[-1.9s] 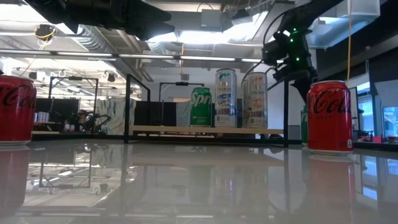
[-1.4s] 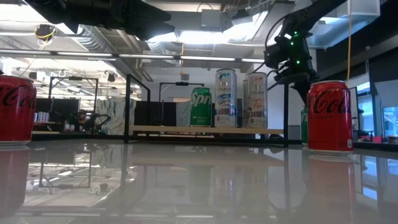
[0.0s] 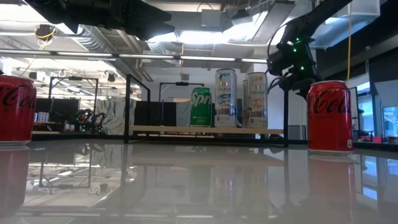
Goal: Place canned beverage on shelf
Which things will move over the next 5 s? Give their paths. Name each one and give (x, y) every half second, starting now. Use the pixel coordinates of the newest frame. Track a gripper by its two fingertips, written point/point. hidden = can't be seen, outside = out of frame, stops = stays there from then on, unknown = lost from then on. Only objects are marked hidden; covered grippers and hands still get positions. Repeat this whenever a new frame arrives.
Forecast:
green Sprite can: hidden hidden hidden hidden hidden (340, 88) (357, 78) (381, 72) (365, 77) (274, 93) (257, 112)
robot's left gripper: (175, 28)/(171, 18) (175, 28)/(171, 18) (175, 29)/(171, 17) (175, 28)/(172, 17) (175, 28)/(171, 17) (175, 28)/(172, 16) (176, 25)/(171, 13) (175, 17)/outside (176, 19)/outside (177, 36)/(172, 13) (175, 43)/(170, 21)
robot's right gripper: (315, 111)/(321, 108) (312, 116)/(318, 112) (315, 117)/(320, 114) (313, 106)/(317, 104) (330, 83)/(332, 83) (332, 77)/(333, 77) (349, 62)/(348, 67) (397, 45)/(390, 54) (385, 46)/(355, 68) (275, 70)/(260, 74) (260, 94)/(252, 93)

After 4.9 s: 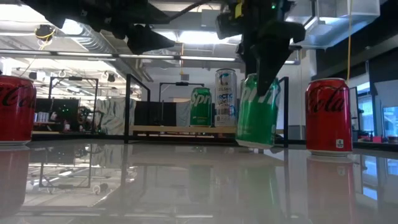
green Sprite can: (258, 111) (252, 116) (252, 116) (252, 116) (252, 116) (248, 111) (240, 102) (232, 94) (204, 78) (197, 86) (197, 94)
robot's left gripper: (175, 43)/(170, 21) (175, 43)/(170, 21) (176, 39)/(170, 20) (205, 58)/(208, 39) (248, 73)/(258, 59) (253, 89)/(262, 76) (255, 98)/(264, 88) (252, 95)/(259, 87) (205, 57)/(215, 54) (197, 76)/(206, 72) (199, 87)/(208, 83)
robot's right gripper: (260, 93)/(252, 91) (255, 94)/(244, 93) (273, 33)/(262, 46) (282, 25)/(278, 38) (274, 36)/(271, 46) (275, 52)/(270, 60) (275, 51)/(270, 60) (278, 50)/(271, 60) (278, 50)/(271, 60) (278, 50)/(271, 61) (276, 55)/(270, 64)

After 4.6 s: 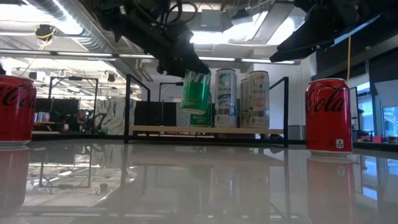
green Sprite can: (197, 89) (197, 95) (198, 100) (198, 104) stops
robot's left gripper: (198, 77)/(207, 72) (199, 89)/(209, 86) (198, 92)/(209, 89) (198, 92)/(209, 88) (198, 80)/(210, 75) (185, 45)/(193, 34) (127, 54)/(133, 37) (62, 73)/(73, 65) (25, 75)/(34, 73) (19, 76)/(27, 78) (14, 88)/(16, 93)

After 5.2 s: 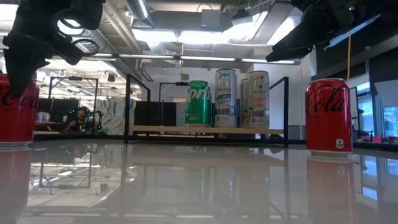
red Coca-Cola can: (13, 110) (64, 68) (118, 39) (155, 46) (160, 76) (163, 97) (164, 103) (166, 104) (169, 105) stops
robot's left gripper: (16, 94)/(17, 96) (47, 74)/(49, 70) (117, 23)/(120, 10) (160, 37)/(165, 33) (162, 70)/(165, 70) (160, 89)/(163, 88) (164, 93)/(167, 93) (167, 96)/(171, 96) (170, 97)/(174, 96) (170, 97)/(174, 96) (168, 87)/(172, 87)
robot's right gripper: (273, 50)/(267, 60) (273, 50)/(267, 60) (274, 50)/(267, 61) (275, 52)/(269, 63) (271, 55)/(269, 63) (266, 57)/(268, 58) (264, 62)/(265, 64) stops

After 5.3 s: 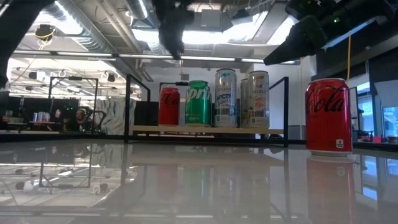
robot's left gripper: (178, 59)/(183, 55) (205, 43)/(209, 31) (247, 31)/(256, 13) (281, 35)/(301, 12) (299, 62)/(323, 45) (312, 74)/(336, 57) (313, 88)/(338, 77) (315, 84)/(340, 72) (316, 84)/(344, 70) (311, 91)/(339, 79) (313, 97)/(340, 86)
robot's right gripper: (264, 62)/(265, 64) (294, 28)/(283, 40) (335, 46)/(319, 63) (342, 59)/(329, 76) (349, 60)/(335, 77) (346, 61)/(333, 77) (345, 61)/(333, 77) (347, 69)/(334, 82) (347, 71)/(334, 83) (345, 71)/(333, 83) (343, 71)/(332, 82)

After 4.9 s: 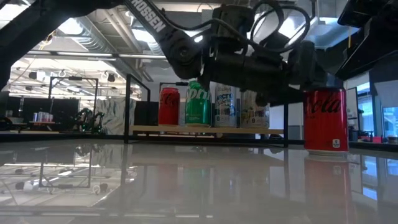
red Coca-Cola can: (325, 117) (311, 94) (297, 72) (269, 46) (198, 22) (187, 49) (176, 76) (169, 95) (168, 100) stops
robot's left gripper: (313, 97)/(341, 84) (317, 95)/(336, 88) (311, 76)/(334, 69) (273, 20)/(295, 14) (185, 4)/(200, 5) (161, 42)/(177, 40) (166, 65)/(181, 63) (167, 81)/(183, 79) (165, 86)/(181, 85) stops
robot's right gripper: (343, 71)/(332, 82) (344, 71)/(332, 82) (344, 69)/(332, 81) (340, 68)/(330, 80) (338, 68)/(329, 79) (321, 64)/(320, 72) (317, 66)/(317, 72) stops

